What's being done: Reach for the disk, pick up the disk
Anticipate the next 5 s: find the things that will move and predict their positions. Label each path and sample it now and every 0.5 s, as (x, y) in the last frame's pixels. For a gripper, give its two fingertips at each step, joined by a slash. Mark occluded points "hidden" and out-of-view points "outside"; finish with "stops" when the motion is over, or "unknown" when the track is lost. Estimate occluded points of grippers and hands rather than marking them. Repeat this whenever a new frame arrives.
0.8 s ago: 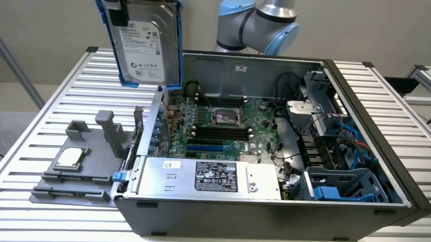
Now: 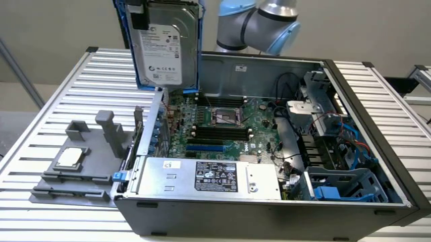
hard drive in blue caddy: (164, 44) (177, 47) (189, 50) (201, 54) (213, 59) (224, 63) (236, 69) (248, 73) (260, 77) (273, 81) (288, 85)
black robot gripper: (141, 28)/(143, 24) (153, 30)/(156, 25) (166, 33)/(168, 28) (180, 37)/(181, 31) (192, 41)/(193, 36) (203, 47)/(203, 41) (213, 53)/(213, 47) (225, 58)/(225, 52) (239, 62)/(238, 56) (252, 66)/(251, 60) (267, 71)/(265, 64)

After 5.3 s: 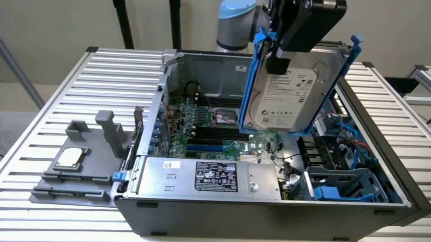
hard drive in blue caddy: (297, 87) (310, 91) (326, 94) (340, 97) (353, 100) (366, 104) (379, 106) (391, 109) (401, 111) (408, 112) (415, 113)
black robot gripper: (276, 73)/(274, 66) (291, 77)/(289, 70) (308, 81)/(304, 74) (323, 85)/(319, 77) (338, 89)/(333, 82) (353, 94)/(348, 87) (370, 97)/(364, 90) (385, 100)/(379, 93) (397, 102)/(391, 95) (406, 103)/(400, 96) (415, 105)/(408, 97)

